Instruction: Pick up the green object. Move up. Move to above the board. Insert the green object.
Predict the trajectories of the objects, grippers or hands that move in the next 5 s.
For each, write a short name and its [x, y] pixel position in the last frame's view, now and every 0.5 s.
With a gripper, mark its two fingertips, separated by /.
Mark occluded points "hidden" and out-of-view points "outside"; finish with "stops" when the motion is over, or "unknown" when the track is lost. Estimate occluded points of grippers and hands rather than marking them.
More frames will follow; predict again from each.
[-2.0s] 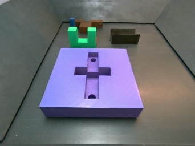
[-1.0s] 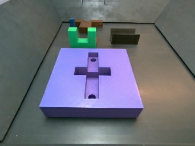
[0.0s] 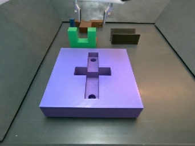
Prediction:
gripper: [103, 22]/[80, 21] [103, 30]/[81, 28] [103, 36]/[81, 34] [102, 38]/[81, 36] [103, 38]/[81, 36] [103, 37]/[81, 37] [102, 35]/[81, 35] [102, 35]/[81, 36] [102, 36]/[81, 36] [96, 36]/[86, 36] [95, 35]/[85, 35]

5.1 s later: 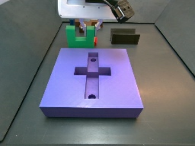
green U-shaped block: [80, 38] [81, 37] hidden hidden hidden hidden [80, 11] [87, 35] [93, 50] [94, 53] [96, 55]
gripper: [95, 35]/[85, 35] [95, 35]/[86, 35] [96, 24]/[85, 24] outside outside outside outside [110, 31]/[92, 31] [116, 44]/[100, 44] [117, 49]/[101, 49] [119, 50]/[104, 50]

